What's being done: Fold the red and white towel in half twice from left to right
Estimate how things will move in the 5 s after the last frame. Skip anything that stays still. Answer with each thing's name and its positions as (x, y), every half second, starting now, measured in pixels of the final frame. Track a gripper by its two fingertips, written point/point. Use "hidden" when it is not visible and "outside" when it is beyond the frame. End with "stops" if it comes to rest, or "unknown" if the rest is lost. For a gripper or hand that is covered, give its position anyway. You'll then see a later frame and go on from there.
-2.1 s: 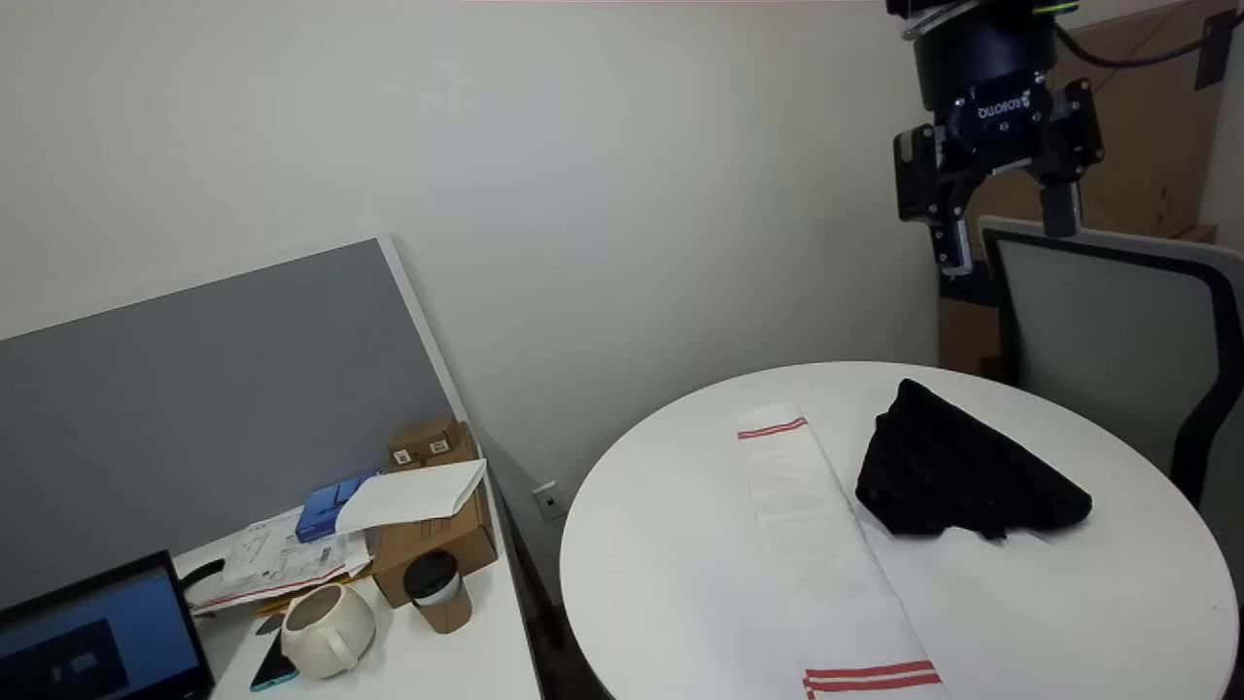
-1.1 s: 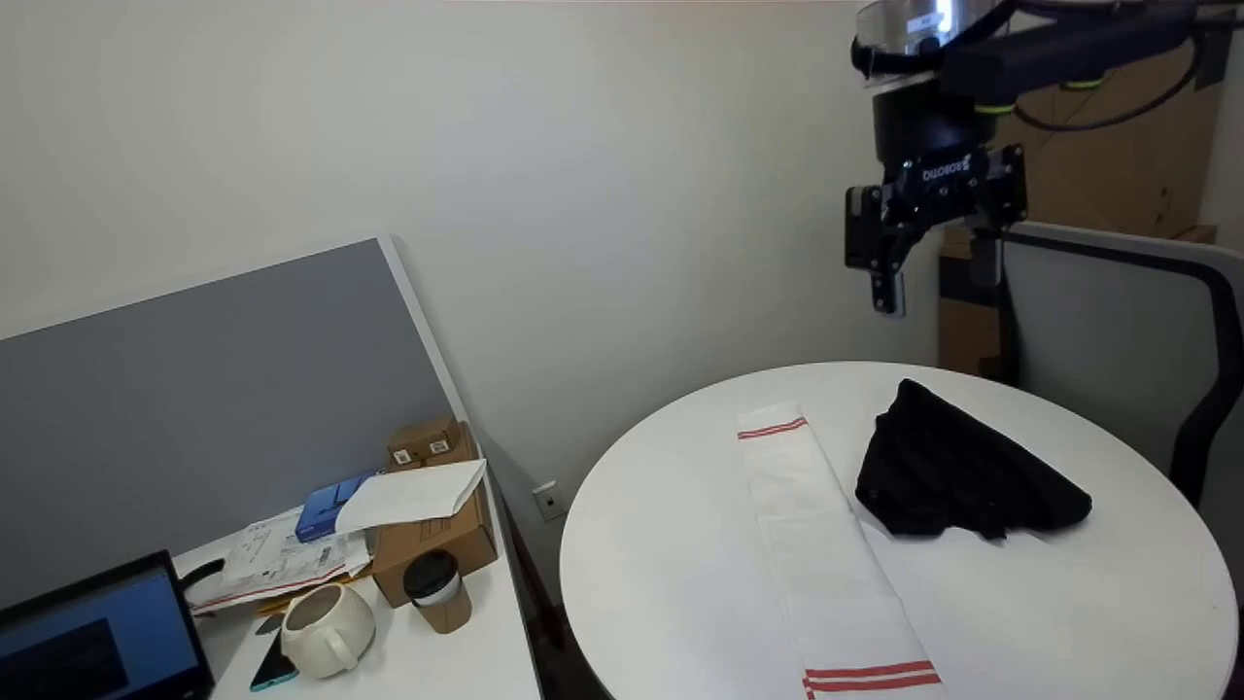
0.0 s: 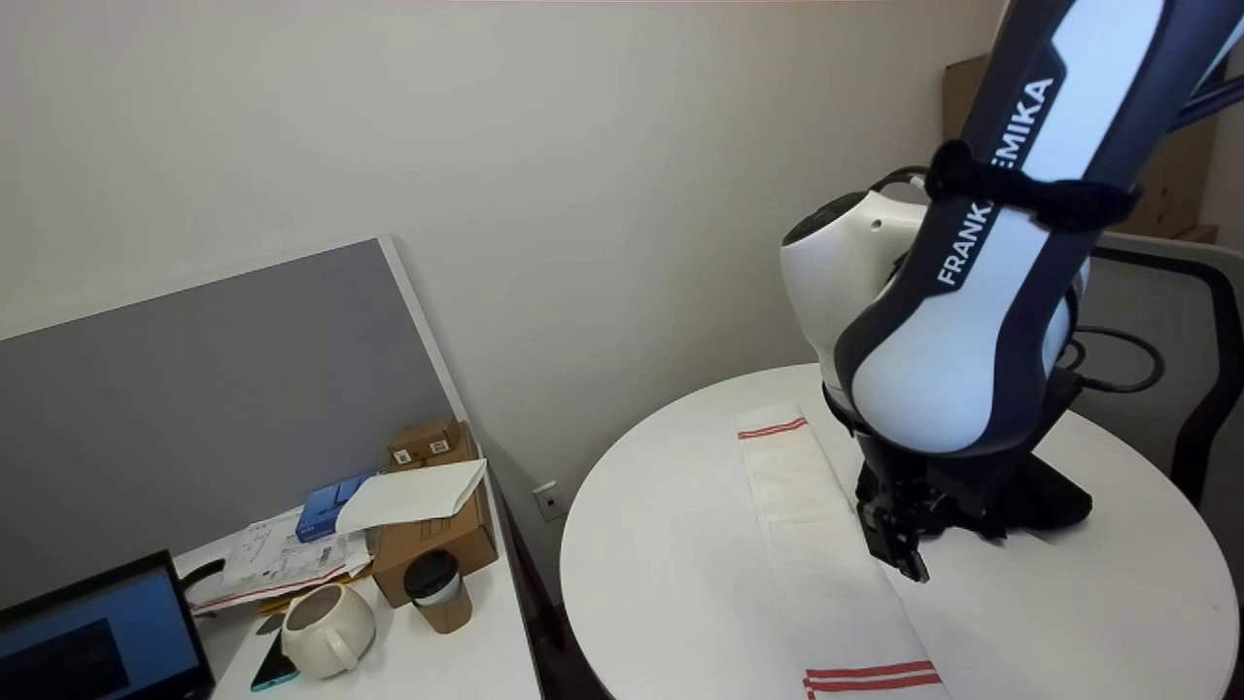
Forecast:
gripper: (969, 510)/(918, 571) (962, 555)/(931, 625) (965, 612)/(955, 692) (954, 646)/outside (923, 645)/outside (920, 657)/outside (919, 676)/outside (917, 690)/outside (916, 697)/outside outside outside

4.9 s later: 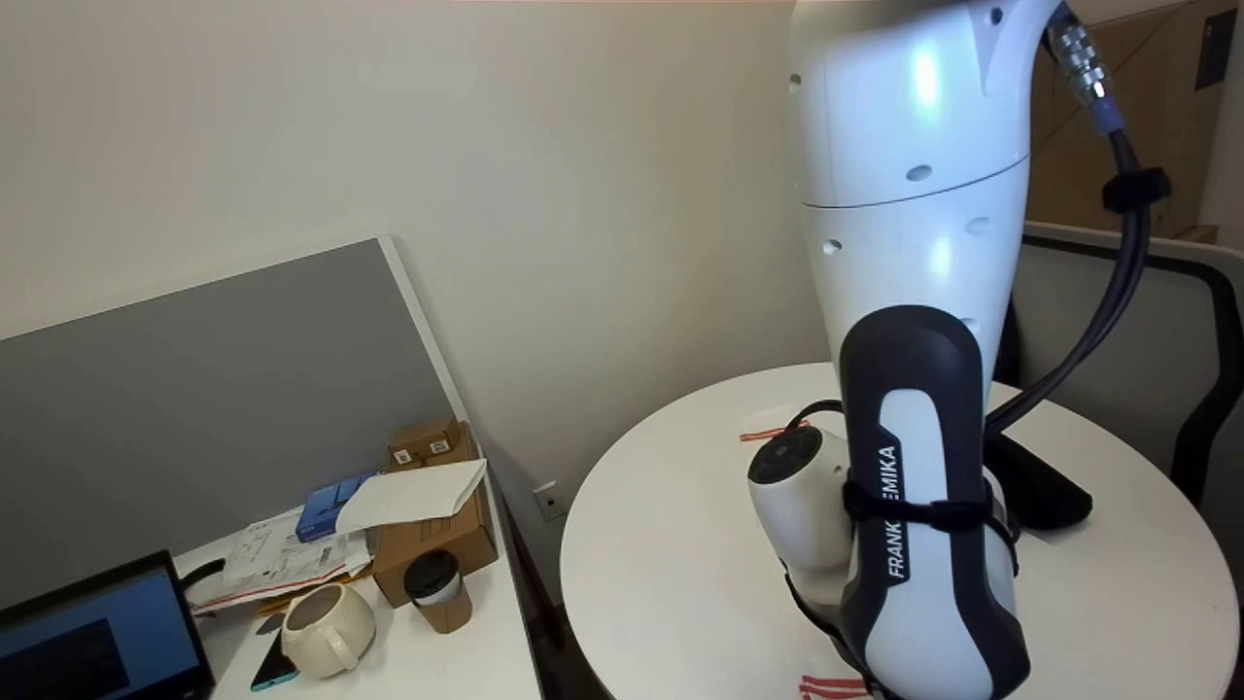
white towel with red stripes: (826, 558) (822, 558) (818, 560) (811, 574) (802, 586) (789, 579) (776, 572) (770, 541) (771, 494) (776, 477) (785, 480)
gripper: outside (901, 693)/outside (872, 661)/(870, 670) (873, 683)/(873, 694) outside (817, 638)/(818, 650) (791, 643)/(792, 657) (777, 511)/(774, 522) (785, 400)/(781, 409) (790, 359)/(785, 367) (803, 353)/(798, 360)

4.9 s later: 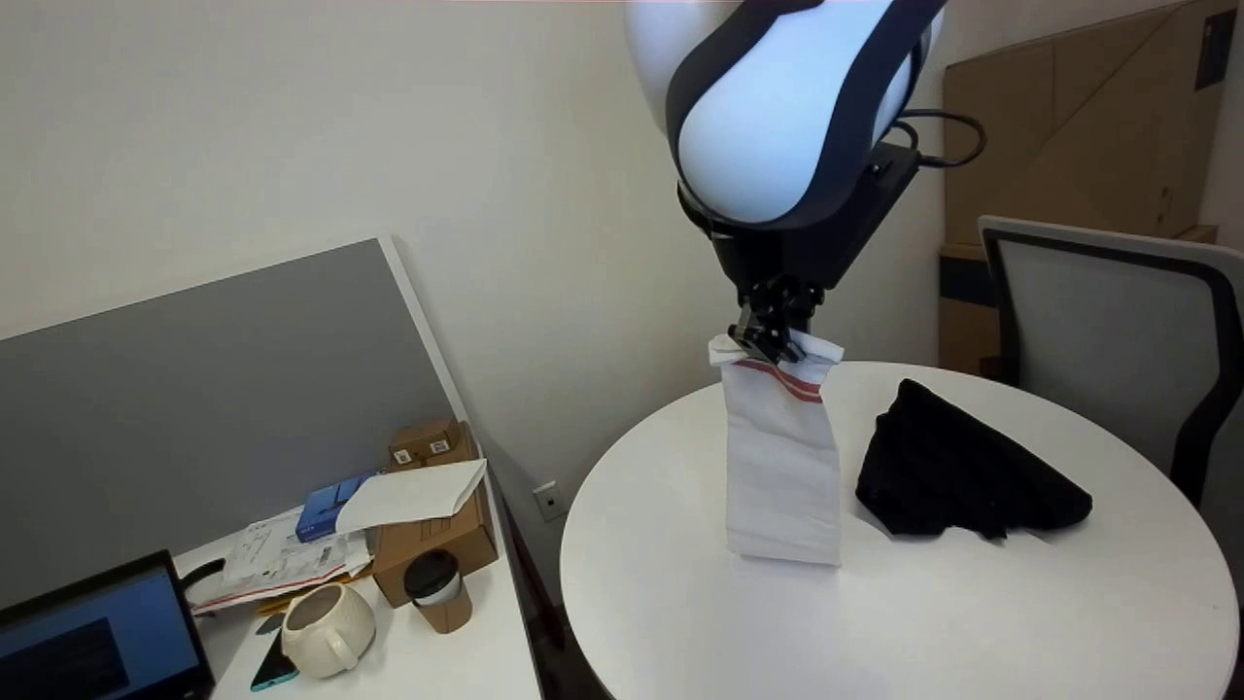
white towel with red stripes: (783, 478) (789, 484) (793, 491) (796, 499) (799, 506) (799, 507) (789, 512) (775, 513) stops
gripper: (800, 352)/(795, 359) (811, 352)/(806, 358) (810, 349)/(806, 356) (810, 363)/(807, 369) (809, 379)/(806, 385) (805, 385)/(803, 390) (764, 400)/(763, 406) (718, 413)/(717, 419) (711, 393)/(711, 399) (750, 381)/(748, 386) (758, 393)/(756, 398)

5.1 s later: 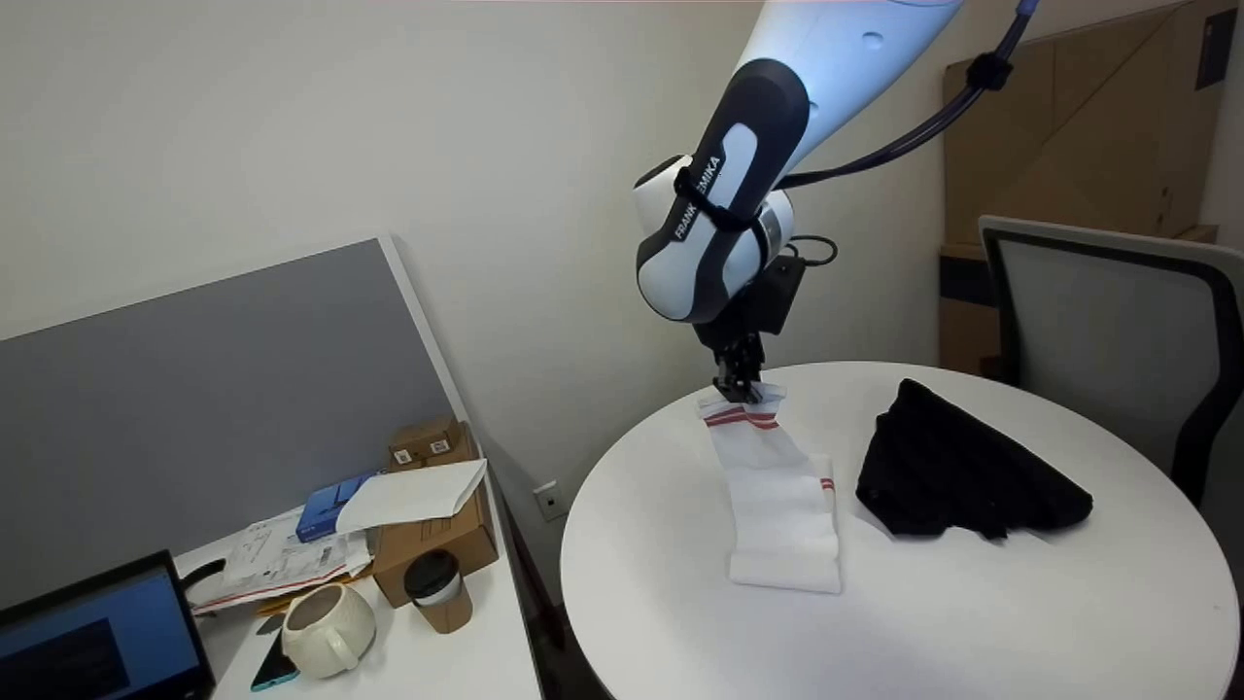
gripper: (759, 398)/(758, 403) (780, 389)/(777, 393) (789, 388)/(779, 402) (782, 377)/(761, 409) (769, 400)/(748, 437) (785, 450)/(761, 490) (812, 498)/(789, 548) (822, 525)/(804, 582) (826, 545)/(811, 591) (818, 562)/(815, 574) (814, 566)/(812, 572)

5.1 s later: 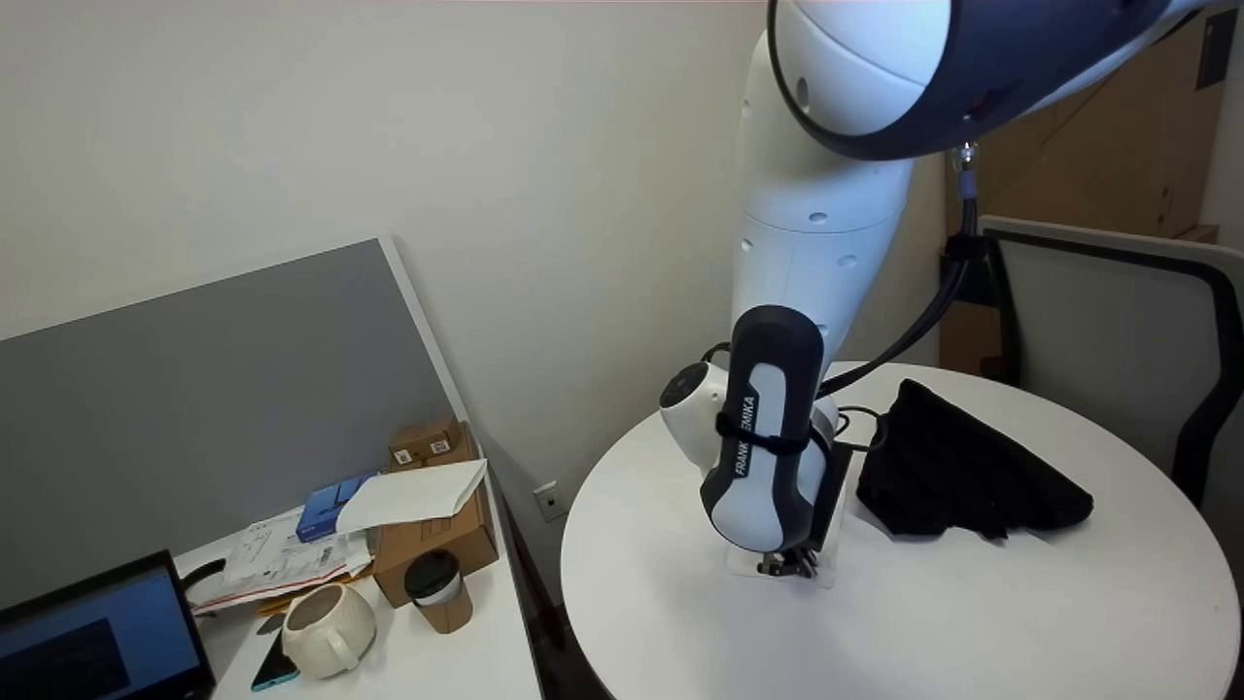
white towel with red stripes: (789, 515) (781, 527) (774, 539) (747, 537) (744, 535) (753, 537) (760, 542) (767, 548) (776, 553) stops
gripper: (812, 566)/(810, 573) (788, 570)/(786, 577) (762, 559)/(759, 565) (723, 495)/(720, 501) (735, 482)/(731, 487) (769, 474)/(765, 479) (775, 476)/(771, 480) (789, 470)/(785, 474) (807, 465)/(789, 484) (807, 456)/(763, 488) (810, 465)/(754, 487)

